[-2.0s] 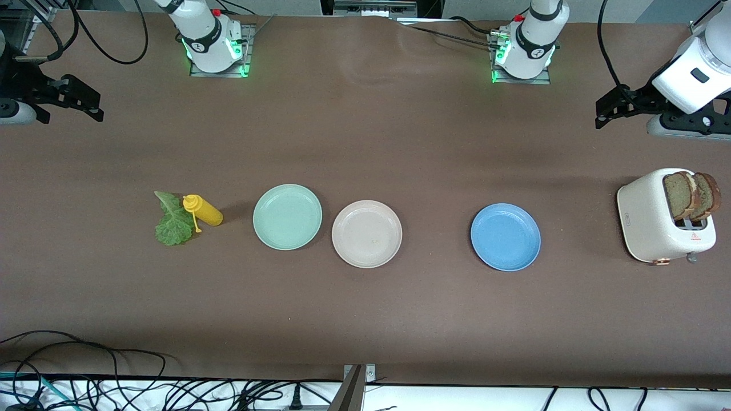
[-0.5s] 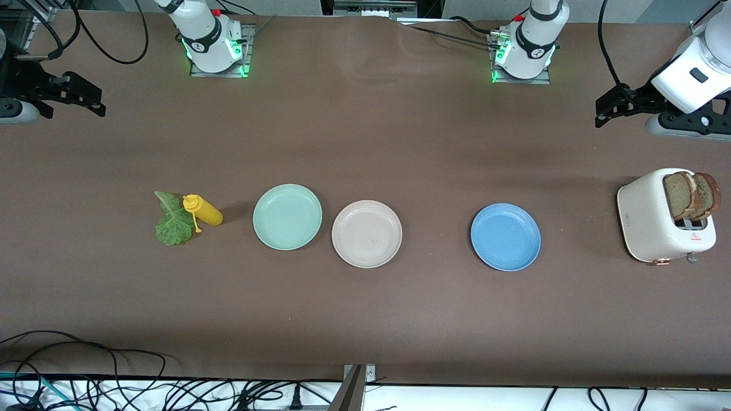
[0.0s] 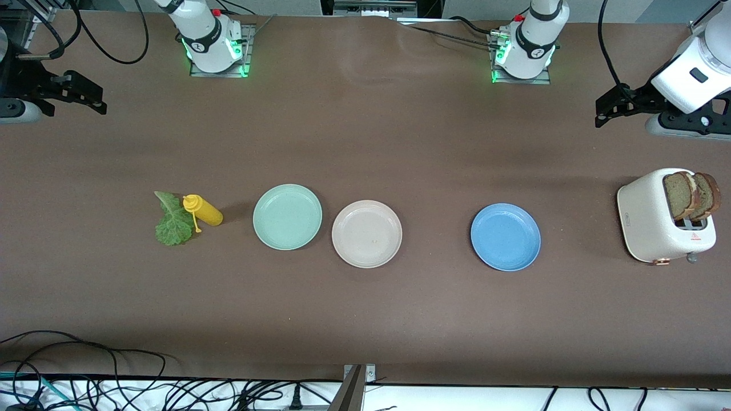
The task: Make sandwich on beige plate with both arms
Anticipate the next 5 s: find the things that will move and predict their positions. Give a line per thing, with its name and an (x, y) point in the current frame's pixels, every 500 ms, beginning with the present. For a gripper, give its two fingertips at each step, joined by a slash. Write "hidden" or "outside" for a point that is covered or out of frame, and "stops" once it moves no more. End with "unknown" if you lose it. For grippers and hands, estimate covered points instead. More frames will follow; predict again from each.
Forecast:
robot's left gripper: (598, 123)/(645, 127) (598, 122)/(645, 127) (598, 122)/(645, 127) (599, 122)/(645, 127) (599, 122)/(645, 127) (599, 122)/(646, 127) (600, 122)/(647, 126) (601, 122)/(648, 126) (596, 127)/(642, 132) (623, 154)/(665, 154) (674, 185)/(716, 189)
robot's right gripper: (55, 112)/(103, 111) (53, 110)/(101, 109) (54, 112)/(101, 110) (55, 112)/(102, 110) (58, 114)/(105, 110) (59, 114)/(105, 109) (60, 114)/(106, 109) (60, 114)/(107, 109) (61, 114)/(107, 109) (53, 127)/(97, 118) (73, 156)/(112, 145)

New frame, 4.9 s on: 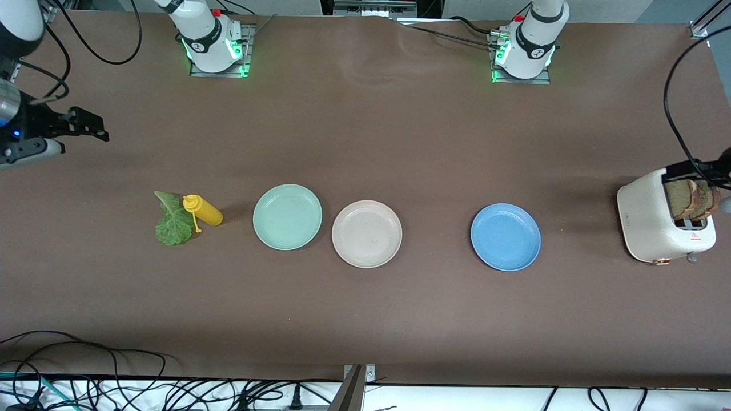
green lettuce leaf: (174, 221) (174, 221) (174, 221) (174, 221) (174, 221) (174, 222) (174, 224) (174, 230) (161, 234) (138, 218) (137, 206)
slice of bread: (681, 196) (681, 196) (681, 196) (682, 197) (690, 198) (696, 195) (624, 202) (523, 199) (424, 203) (377, 223) (364, 229)
robot's left gripper: (664, 179)/(706, 181) (677, 193)/(716, 195) (672, 189)/(696, 190) (678, 189)/(684, 189) (701, 188)/(705, 188) (708, 183)/(713, 183) (639, 187)/(643, 188) (533, 185)/(536, 187) (431, 190)/(433, 191) (382, 211)/(384, 212) (373, 221)/(375, 222)
robot's right gripper: (65, 149)/(105, 138) (89, 173)/(125, 161) (111, 195)/(143, 181) (135, 204)/(162, 189) (141, 212)/(167, 197) (147, 219)/(173, 204) (156, 223)/(179, 209) (164, 223)/(170, 218) (149, 221)/(152, 219) (125, 202)/(127, 200) (123, 189)/(125, 187)

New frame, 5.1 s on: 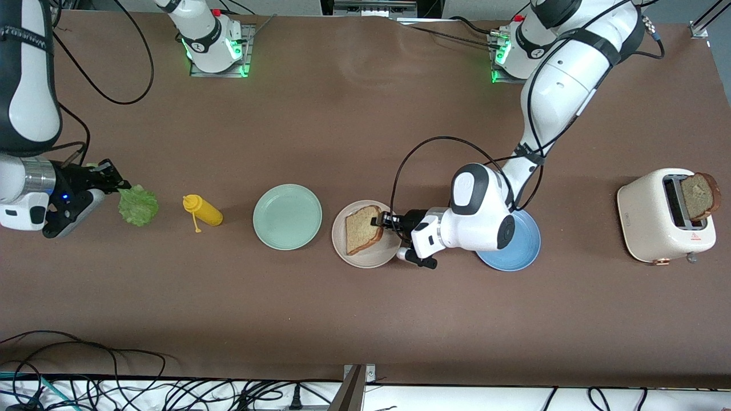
green lettuce leaf: (137, 204) (159, 201) (201, 206) (248, 214) (305, 228) (338, 237) (350, 236) (361, 235) (372, 234) stops
robot's left gripper: (372, 220)/(374, 221) (372, 221)/(382, 225) (388, 224)/(411, 238) (426, 225)/(456, 238) (486, 205)/(524, 217) (545, 176)/(591, 183) (565, 144)/(610, 151) stops
robot's right gripper: (125, 187)/(127, 185) (147, 183)/(150, 181) (187, 186)/(190, 185) (242, 195)/(246, 194) (301, 205)/(304, 204) (338, 217)/(341, 217) (358, 227)/(361, 227) (367, 223)/(379, 221) (344, 225)/(376, 222) (276, 214)/(310, 205) (235, 195)/(267, 177)

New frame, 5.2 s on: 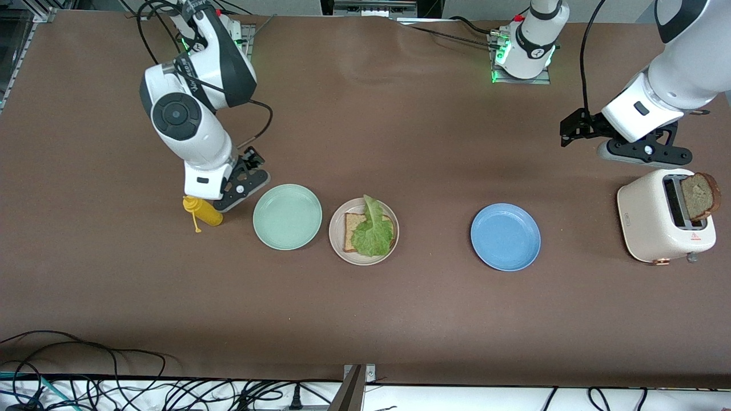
robot's right gripper: (222, 193)/(252, 172) (189, 191)/(214, 164) (150, 195)/(171, 166) (154, 198)/(171, 168) (166, 202)/(180, 173) (175, 208)/(189, 179) (178, 212)/(192, 184) (180, 216)/(194, 188) (193, 220)/(207, 193) (199, 224)/(213, 196) (207, 222)/(218, 200)

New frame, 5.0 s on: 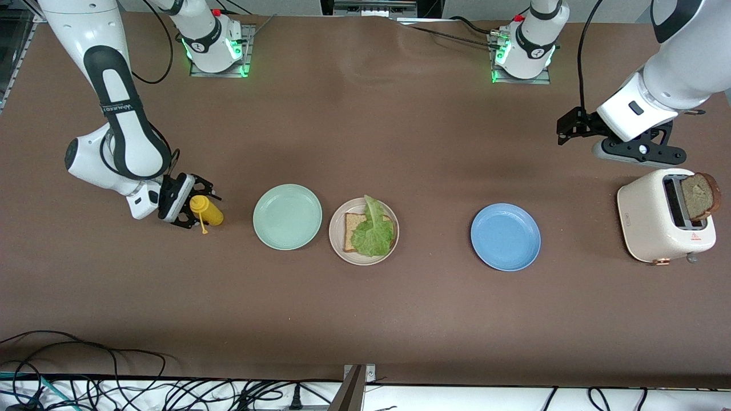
yellow mustard bottle: (207, 210) (217, 215) (233, 217) (254, 210) hidden hidden hidden (294, 189) (299, 193) (306, 200) hidden
robot's right gripper: (206, 222)/(218, 200) (219, 222)/(224, 211) (235, 220)/(238, 215) (247, 207)/(251, 202) (268, 194)/(272, 188) (285, 197)/(289, 191) (295, 194)/(298, 188) (292, 183)/(294, 178) (296, 191)/(299, 186) (302, 197)/(305, 192) (290, 196)/(294, 190)

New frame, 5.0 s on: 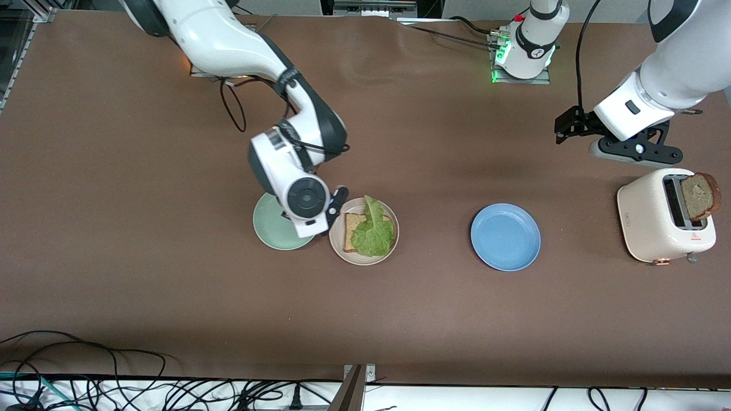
yellow mustard bottle: hidden (251, 196) (221, 198) (198, 205) (193, 210) (204, 214) (209, 214) (207, 214) stops
robot's left gripper: (559, 139)/(603, 147) (559, 139)/(603, 147) (560, 139)/(603, 147) (561, 139)/(604, 147) (583, 146)/(626, 151) (620, 164)/(664, 164) (678, 185)/(723, 186) (704, 197)/outside (695, 194)/(715, 195) (706, 191)/(710, 191) (726, 184)/(730, 184)
robot's right gripper: (293, 196)/(296, 190) (235, 191)/(238, 185) (206, 197)/(209, 190) (186, 209)/(189, 203) (191, 214)/(194, 209) (205, 219)/(207, 213) (209, 219)/(211, 214) (206, 225)/(213, 208) (199, 229)/(210, 206) (179, 227)/(196, 198) (159, 218)/(183, 192)

